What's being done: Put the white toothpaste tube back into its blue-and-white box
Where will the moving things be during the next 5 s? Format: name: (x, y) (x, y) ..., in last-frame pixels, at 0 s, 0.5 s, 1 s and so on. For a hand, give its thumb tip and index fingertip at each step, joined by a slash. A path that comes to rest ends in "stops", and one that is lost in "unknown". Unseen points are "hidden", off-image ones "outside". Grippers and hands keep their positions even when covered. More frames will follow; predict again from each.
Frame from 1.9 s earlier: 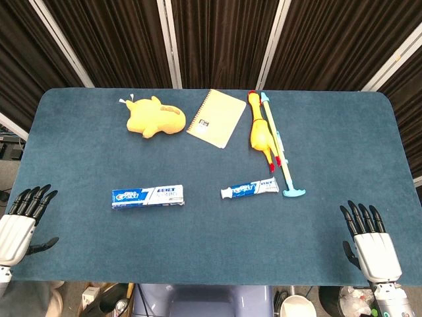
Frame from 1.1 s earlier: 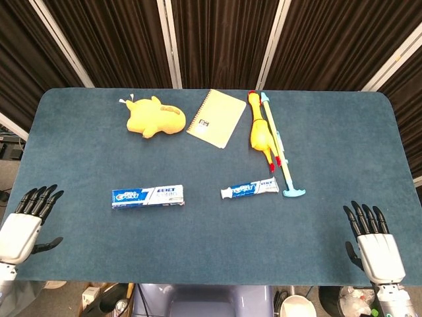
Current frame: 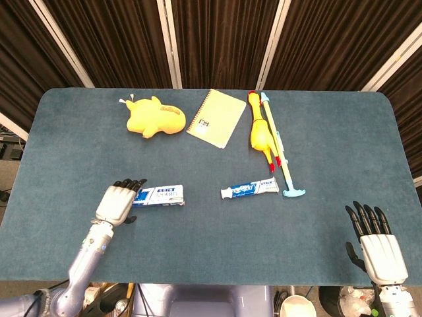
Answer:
blue-and-white toothpaste box: (148, 197) (148, 197) (145, 199) (142, 186) (138, 178) (135, 176) (133, 175) (133, 175) (136, 177) (148, 178) (172, 180)
white toothpaste tube: (251, 188) (251, 188) (251, 188) (251, 188) (251, 188) (251, 188) (251, 188) (251, 191) (255, 194) (267, 183) (281, 161)
left robot hand: (136, 217)/(146, 180) (145, 215)/(153, 183) (144, 211)/(150, 190) (137, 200)/(141, 177) (133, 192)/(135, 168) (131, 189)/(133, 164) (131, 188)/(131, 163) (131, 188)/(131, 163) (133, 190)/(134, 165) (145, 192)/(147, 167) (168, 193)/(171, 169)
right robot hand: (347, 242)/(346, 206) (348, 242)/(347, 205) (348, 242)/(347, 205) (341, 228)/(336, 192) (307, 215)/(296, 184) (272, 204)/(259, 180) (256, 196)/(247, 178) (257, 197)/(249, 182) (262, 201)/(254, 185) (277, 191)/(268, 174) (291, 170)/(281, 152)

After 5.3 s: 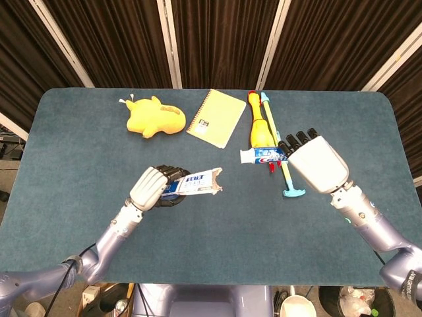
blue-and-white toothpaste box: (189, 184) (198, 181) (204, 179) (209, 176) (216, 176) (223, 176) (236, 176) (247, 176) (246, 170) stops
white toothpaste tube: (280, 154) (278, 157) (279, 159) (278, 159) (277, 161) (279, 162) (284, 161) (292, 158) (299, 152) (299, 146) (302, 145)
left robot hand: (185, 196)/(189, 174) (194, 193)/(199, 170) (200, 192)/(204, 168) (204, 190)/(207, 166) (211, 189)/(214, 165) (218, 189)/(222, 165) (231, 190)/(235, 166) (241, 190)/(246, 165) (241, 184)/(245, 159) (237, 181)/(240, 156) (238, 182)/(243, 157)
right robot hand: (291, 164)/(279, 143) (284, 166)/(272, 150) (283, 168)/(271, 152) (283, 168)/(270, 152) (282, 170)/(270, 155) (284, 172)/(271, 157) (289, 171)/(276, 157) (297, 168)/(284, 153) (306, 162)/(293, 144) (309, 157)/(295, 133) (312, 154)/(296, 129)

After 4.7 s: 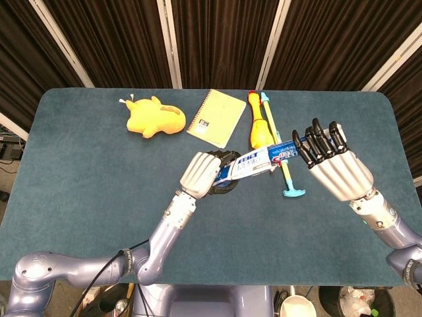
blue-and-white toothpaste box: (243, 166) (246, 168) (248, 163) (253, 160) (253, 160) (243, 160) (198, 160) (177, 159) (172, 159) (172, 178) (164, 198)
white toothpaste tube: (300, 146) (304, 145) (303, 144) (295, 150) (293, 153) (288, 153) (256, 151) hidden hidden hidden hidden
left robot hand: (237, 181)/(241, 156) (239, 182)/(245, 158) (242, 177)/(247, 152) (243, 173)/(248, 150) (243, 173)/(248, 150) (234, 174)/(238, 150) (194, 175)/(194, 149) (177, 177)/(169, 146) (173, 178)/(164, 148) (169, 193)/(168, 169) (157, 209)/(164, 189)
right robot hand: (310, 155)/(295, 131) (313, 153)/(297, 127) (314, 153)/(298, 127) (319, 152)/(302, 123) (324, 151)/(306, 121) (331, 148)/(315, 118) (334, 145)/(317, 116) (329, 146)/(312, 117) (329, 148)/(312, 119) (327, 152)/(309, 123) (321, 158)/(302, 129)

